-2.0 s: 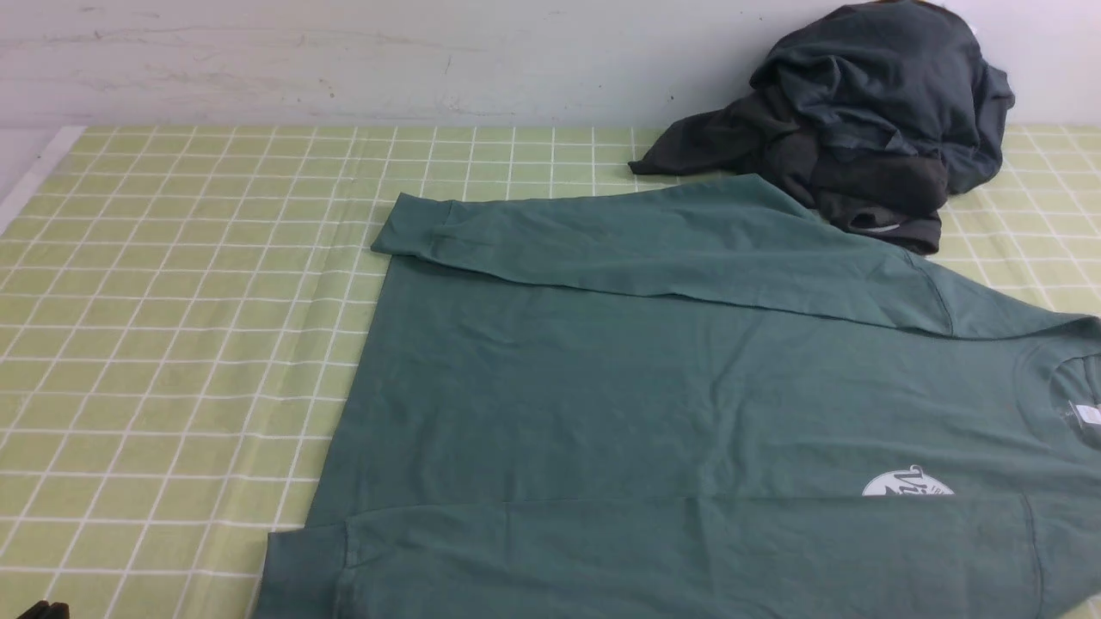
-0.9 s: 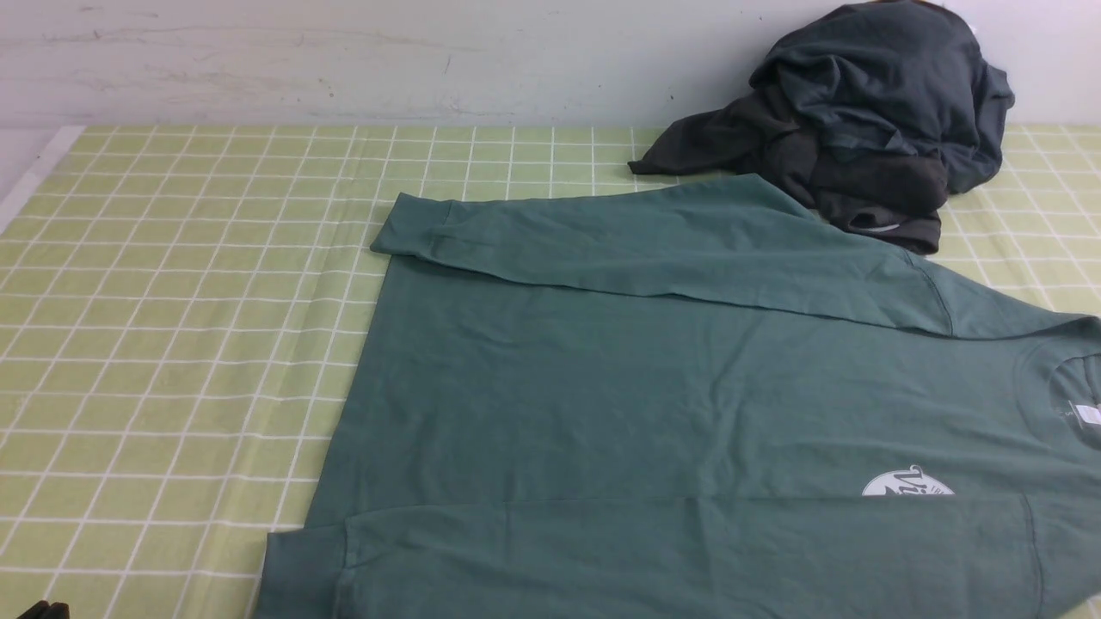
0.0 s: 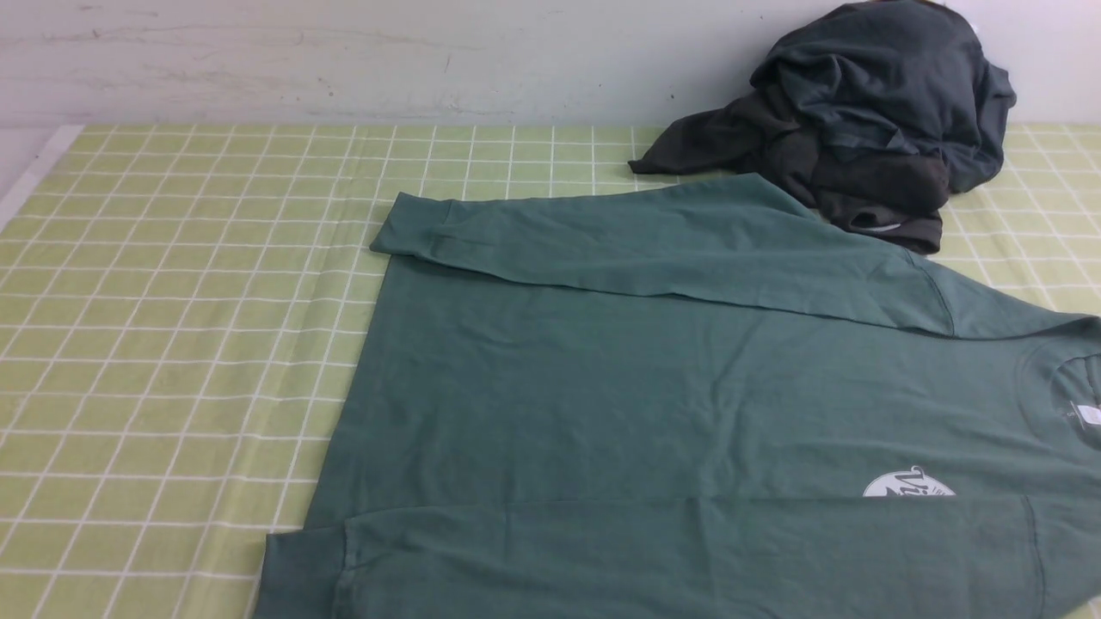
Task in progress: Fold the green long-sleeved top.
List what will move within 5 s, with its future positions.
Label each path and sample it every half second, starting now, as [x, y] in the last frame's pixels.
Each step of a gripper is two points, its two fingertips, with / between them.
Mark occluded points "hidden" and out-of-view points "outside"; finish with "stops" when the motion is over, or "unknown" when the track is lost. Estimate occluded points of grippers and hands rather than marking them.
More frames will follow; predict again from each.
robot's left gripper: outside outside [193, 563]/[195, 563] [261, 546]/[304, 547] [288, 538]/[299, 538] [304, 412]/[306, 412] [351, 286]/[354, 286] [369, 221]/[401, 225] [392, 238]/[405, 239] [383, 199]/[386, 199] [330, 412]/[334, 413]
robot's right gripper: outside outside [1064, 496]/[1064, 496] [934, 516]/[934, 516] [931, 512]/[931, 512] [931, 509]/[931, 509] [931, 508]/[931, 508] [930, 501]/[930, 501] [932, 496]/[932, 496] stops

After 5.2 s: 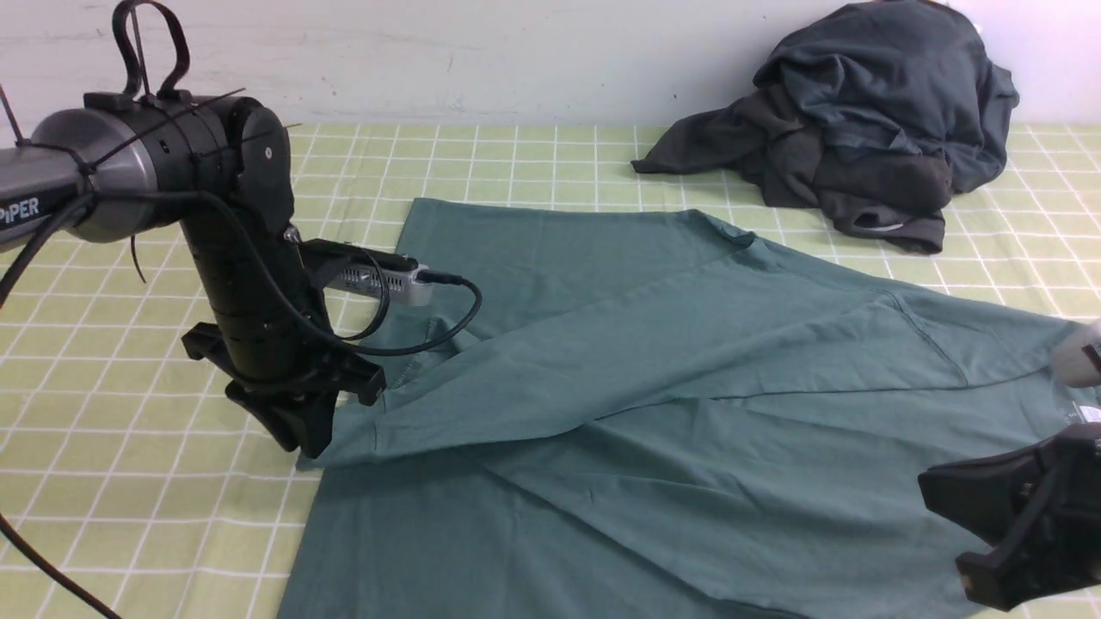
green long-sleeved top: [698, 440] [698, 440] [698, 440] [698, 439] [698, 433] [698, 430] [698, 421] [693, 339] [698, 316] [705, 311] [705, 311]
robot's left gripper: [300, 443]/[315, 448] [299, 529]/[329, 571] outside [327, 610]/[328, 612] [325, 590]/[325, 590] [335, 604]/[335, 605] [344, 587]/[344, 588] [363, 261]/[364, 262] [420, 190]/[420, 191] [370, 181]/[406, 189] [291, 101]/[302, 106]
robot's right gripper: [932, 488]/[932, 488] [926, 498]/[926, 498] [921, 505]/[921, 505] [910, 493]/[910, 493] [998, 540]/[1002, 506] [1043, 596]/[1027, 557] [1060, 524]/[1060, 523] [1015, 267]/[1016, 265] [951, 241]/[951, 240] [926, 241]/[944, 228] [1032, 244]/[1066, 237]

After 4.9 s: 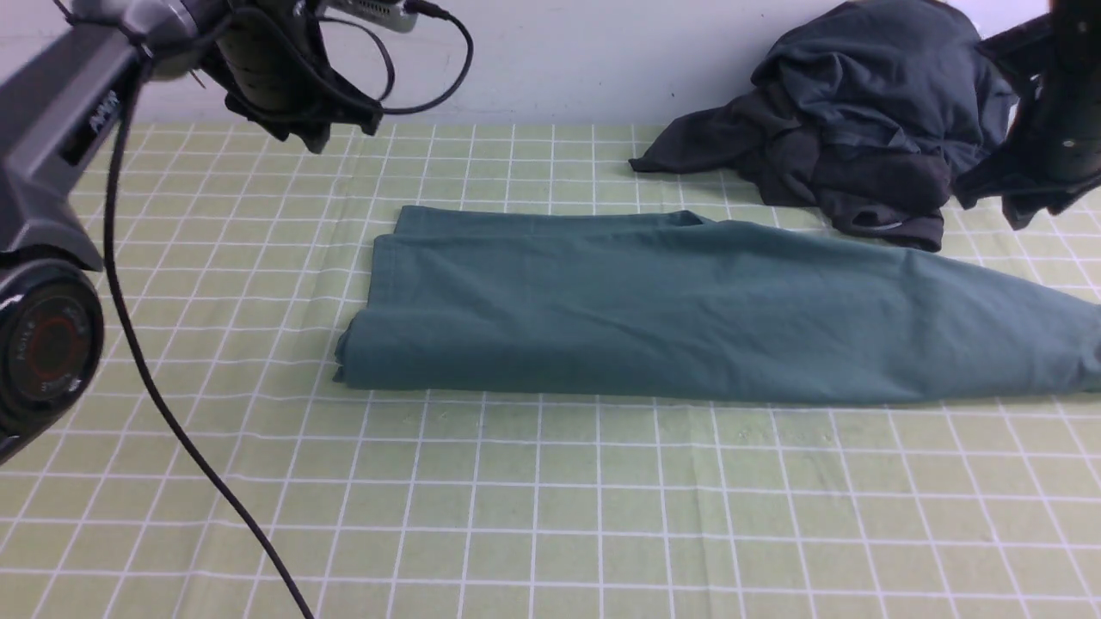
green long-sleeved top: [705, 311] [705, 311] [705, 311] [742, 294] [721, 284] [678, 311] stops
robot's left gripper: [297, 127]/[323, 137] [214, 95]/[214, 95] outside [22, 545]/[22, 545] [51, 518]/[51, 518] [52, 515]/[52, 515] [59, 498]/[59, 498] [63, 480]/[63, 480] stops
robot's right gripper: [1018, 226]/[1052, 214] outside [1095, 365]/outside outside [704, 95]/[707, 95] [556, 167]/[594, 161] [498, 306]/[506, 304] [587, 61]/[591, 59] outside outside outside

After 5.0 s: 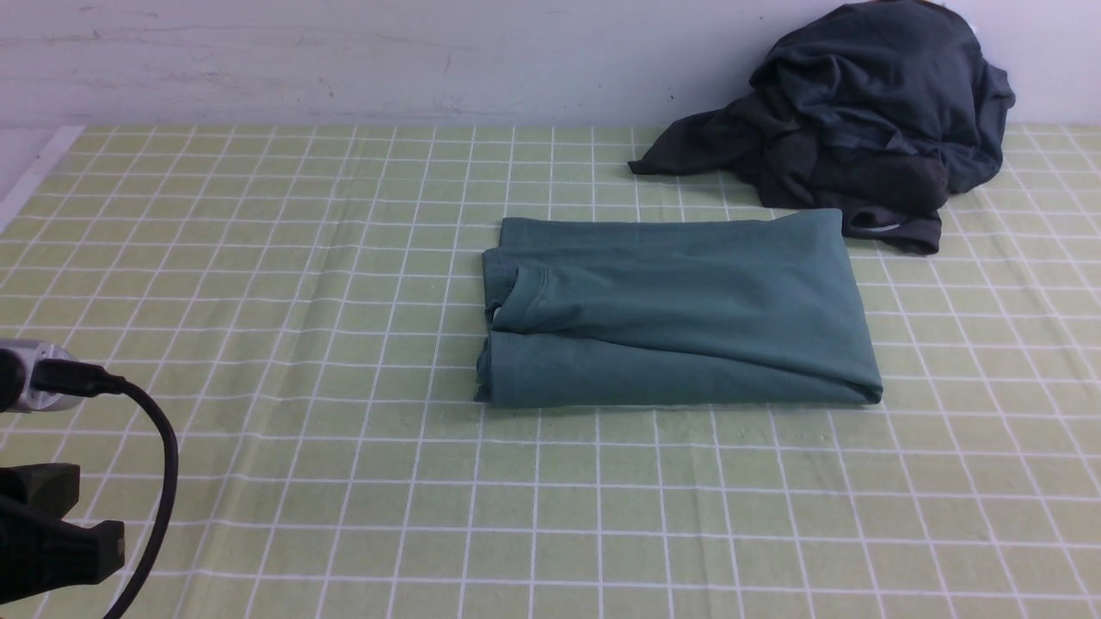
robot's left gripper: [62, 480]/[62, 480] [62, 480]/[62, 480] [60, 490]/[60, 490] [60, 493]/[60, 493] [57, 497]/[57, 497] outside outside stops

